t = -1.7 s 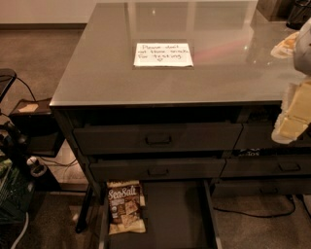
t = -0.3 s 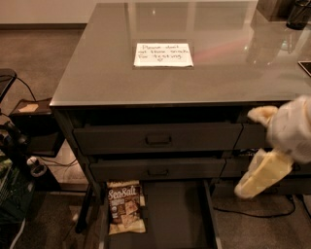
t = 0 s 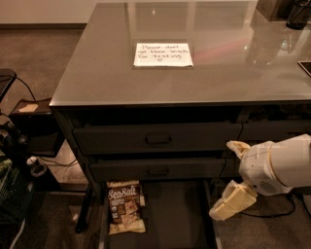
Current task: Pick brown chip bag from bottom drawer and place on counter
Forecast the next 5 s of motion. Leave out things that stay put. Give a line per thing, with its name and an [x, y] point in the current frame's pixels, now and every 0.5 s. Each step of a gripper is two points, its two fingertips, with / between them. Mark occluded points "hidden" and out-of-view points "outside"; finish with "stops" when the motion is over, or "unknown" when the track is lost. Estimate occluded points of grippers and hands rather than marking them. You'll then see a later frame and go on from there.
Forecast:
robot gripper: [227, 144]/[213, 215] [226, 149]/[213, 221] [212, 158]/[201, 225] [192, 168]/[184, 228] [178, 173]/[171, 227] [176, 177]/[168, 231] [163, 184]/[155, 236] [145, 191]/[136, 240] [139, 192]/[130, 241] [143, 194]/[133, 239] [145, 191]/[133, 232]

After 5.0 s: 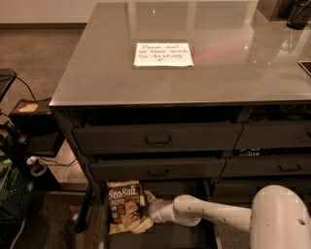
brown sea salt chip bag: [125, 205] [125, 205] [125, 205] [125, 205] [125, 205] [124, 205] [124, 204] [126, 202] [136, 204] [146, 213] [150, 224]
robot gripper: [145, 191]/[133, 232] [144, 188]/[131, 225] [143, 187]/[130, 221] [142, 186]/[129, 218] [141, 185]/[127, 215] [136, 189]/[124, 213] [130, 196]/[124, 210] [129, 199]/[126, 207] [139, 201]/[137, 208] [148, 209]/[146, 216] [150, 222]/[148, 228]

